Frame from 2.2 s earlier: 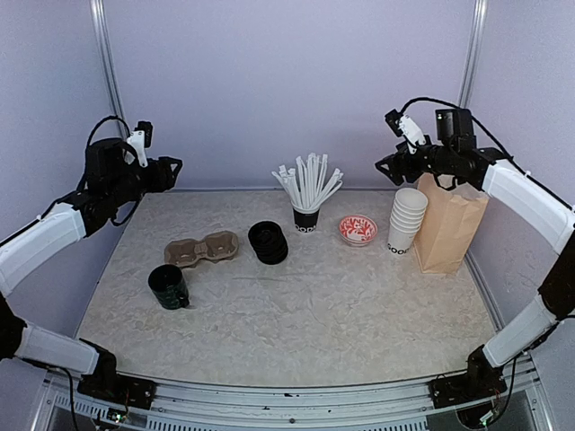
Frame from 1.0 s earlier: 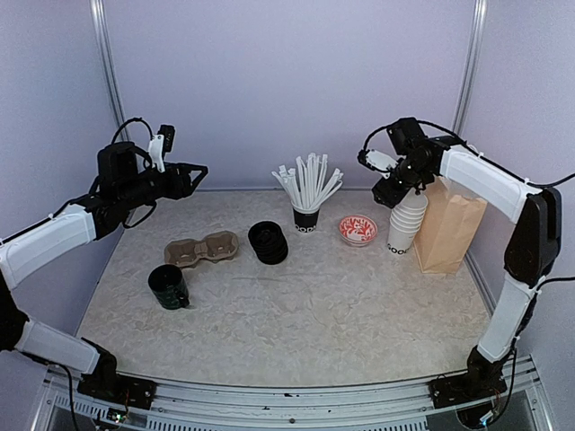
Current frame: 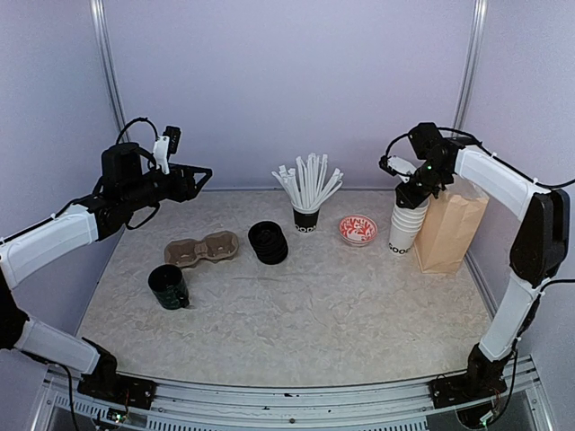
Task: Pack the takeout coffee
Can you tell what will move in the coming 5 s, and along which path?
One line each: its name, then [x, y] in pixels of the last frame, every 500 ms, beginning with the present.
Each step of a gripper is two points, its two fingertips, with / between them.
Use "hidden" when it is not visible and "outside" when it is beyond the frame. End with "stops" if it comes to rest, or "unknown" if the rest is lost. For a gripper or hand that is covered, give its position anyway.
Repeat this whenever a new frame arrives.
white paper cup: [408, 213] [405, 195] [401, 174] [381, 189] [322, 292] [308, 315] stops
robot's left gripper: [195, 170]/[211, 173] [197, 171]/[213, 174] [204, 179]/[221, 183] [208, 174]/[227, 179] [225, 198]/[240, 200] [244, 210]/[257, 211] [247, 223]/[256, 224] [249, 228]/[256, 229] [249, 226]/[258, 227] [251, 230]/[259, 231] [252, 231]/[256, 232]
robot's right gripper: [399, 205]/[404, 201] [400, 200]/[401, 199] [403, 174]/[403, 174] [371, 197]/[371, 196] [322, 295]/[322, 294] [312, 323]/[310, 318] [314, 306]/[309, 291] [326, 281]/[323, 265] stops

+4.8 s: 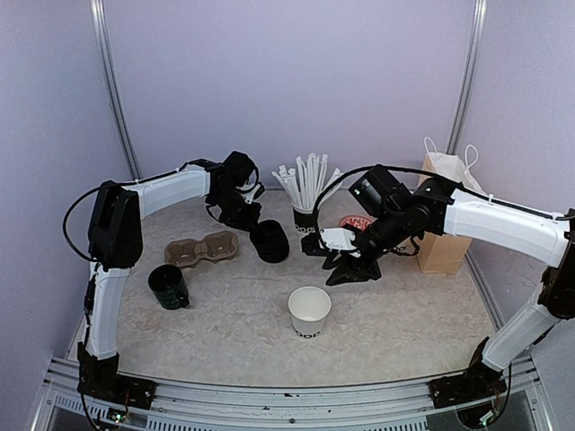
black cup lid: [267, 233] [264, 218] [284, 193] [293, 175] [295, 171] [295, 173] [296, 184] [303, 238] [310, 274] [310, 287] [311, 291]
robot's left gripper: [252, 231]/[257, 232] [251, 218]/[254, 219] [276, 197]/[278, 196] [287, 182]/[288, 180] [290, 178]/[291, 177] [293, 181]/[293, 180] [289, 195]/[293, 189] [235, 190]/[245, 187] [220, 196]/[230, 193] stops
robot's right gripper: [329, 283]/[326, 268] [332, 277]/[330, 262] [329, 211]/[333, 188] [309, 200]/[310, 178] [300, 190]/[302, 171] [295, 183]/[296, 170] [296, 191]/[297, 178] [313, 239]/[309, 215] [321, 289]/[311, 264] [319, 299]/[307, 274] [319, 303]/[308, 279]

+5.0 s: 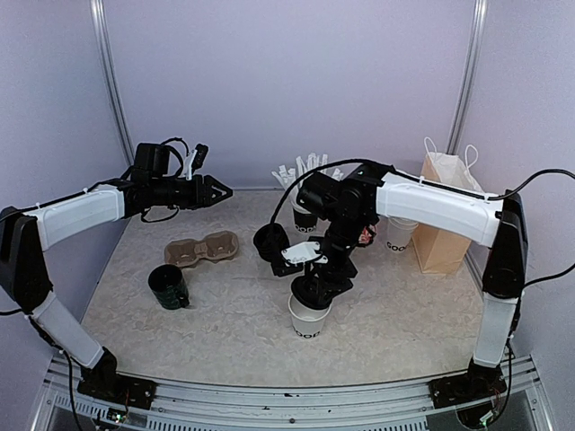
black cup lid: [311, 292] [309, 297] [307, 303] stops
robot's left gripper: [221, 195]/[231, 193] [221, 196]/[231, 193] [221, 196]/[231, 193] [223, 198]/[232, 196] [254, 231]/[266, 230] [273, 282]/[287, 283] [286, 296]/[299, 299] [288, 302]/[300, 306] [289, 297]/[299, 301] [288, 295]/[298, 299] [282, 279]/[295, 283]
robot's right gripper: [320, 303]/[309, 279] [318, 308]/[307, 284] [314, 314]/[304, 288] [316, 320]/[303, 287] [331, 263]/[334, 229] [328, 290]/[334, 270] [323, 295]/[326, 280] [322, 301]/[323, 291] [320, 300]/[320, 296] [319, 300]/[320, 295] [323, 295]/[325, 284]

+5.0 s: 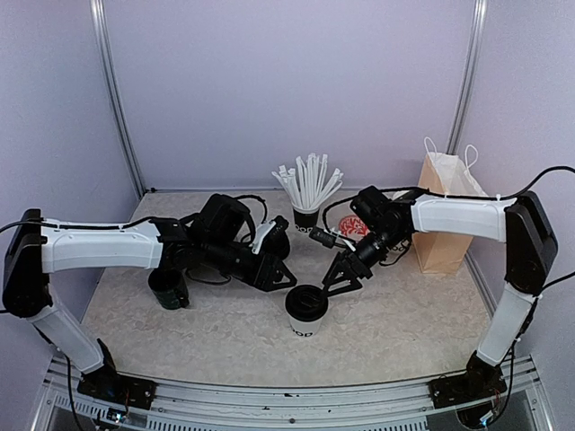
white paper cup: [306, 312] [306, 312] [305, 314] [308, 319] [305, 330] [297, 333] [291, 337] [291, 337] [290, 327] [293, 305] [296, 305]
black cup lid: [306, 303] [306, 303] [304, 303] [303, 304] [286, 321] [277, 325] [269, 331] [268, 333] [268, 321] [274, 296] [276, 297]
robot's left gripper: [282, 278]/[294, 282] [274, 292]/[282, 293] [279, 297]/[287, 298] [280, 297]/[287, 298] [270, 299]/[282, 302] [238, 254]/[263, 259] [231, 245]/[255, 248] [232, 233]/[254, 241] [244, 240]/[257, 256] [261, 266]/[266, 291] [271, 288]/[273, 311]
robot's right gripper: [324, 295]/[325, 285] [326, 294]/[328, 289] [325, 295]/[327, 290] [325, 307]/[329, 300] [332, 293]/[338, 279] [315, 343]/[316, 309] [303, 353]/[305, 318] [307, 358]/[305, 329] [310, 341]/[306, 320] [316, 328]/[305, 307] [317, 327]/[306, 307]

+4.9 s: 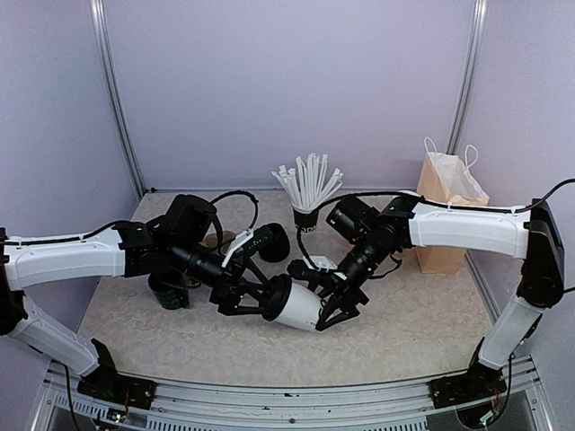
white paper cup: [296, 305] [298, 306] [267, 265] [219, 265] [198, 257] [171, 248] [143, 239] [139, 247] [141, 252] stops
black cup lid: [276, 297] [279, 298] [251, 257] [212, 257] [195, 249] [168, 240] [141, 231] [137, 239] stops
robot's left gripper: [270, 287]/[272, 310] [274, 288]/[276, 308] [239, 251]/[255, 266] [196, 252]/[220, 264] [178, 244]/[204, 254] [163, 226]/[190, 233] [120, 224]/[147, 226] [122, 239]/[148, 239] [122, 245]/[150, 242] [128, 217]/[161, 216] [198, 173]/[233, 187]
robot's right gripper: [317, 327]/[306, 307] [319, 330]/[306, 305] [336, 303]/[326, 271] [337, 309]/[327, 277] [337, 310]/[326, 278] [337, 311]/[325, 280] [337, 314]/[323, 284] [338, 317]/[324, 287] [338, 319]/[324, 290] [337, 313]/[327, 284] [346, 222]/[358, 196]

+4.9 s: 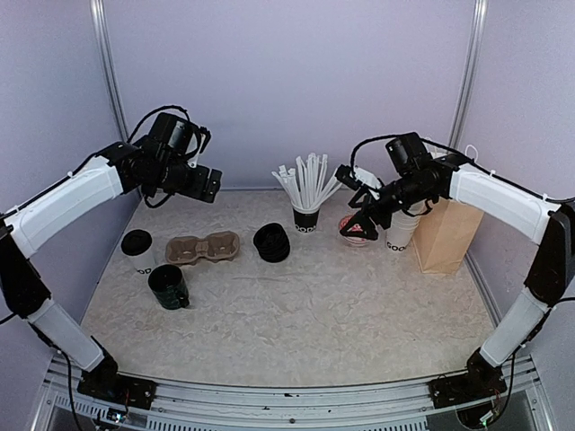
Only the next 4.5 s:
white paper cup: [405, 213] [405, 213] [405, 213] [405, 213] [404, 213] [405, 209] [405, 204] [399, 194] [354, 232] [311, 300]
robot's left gripper: [183, 177]/[218, 187] [203, 130]/[242, 140] [207, 141]/[245, 152] [209, 144]/[247, 158] [213, 146]/[250, 162] [218, 151]/[255, 169] [218, 153]/[255, 172] [220, 153]/[254, 171] [222, 161]/[250, 171] [229, 192]/[252, 199]
robot's right gripper: [341, 234]/[350, 207] [386, 193]/[403, 175] [397, 203]/[406, 194] [398, 210]/[401, 207] [397, 210]/[398, 209] [396, 209]/[397, 209] [402, 196]/[402, 196] [406, 180]/[406, 180] [352, 243]/[352, 242] [309, 310]/[309, 309]

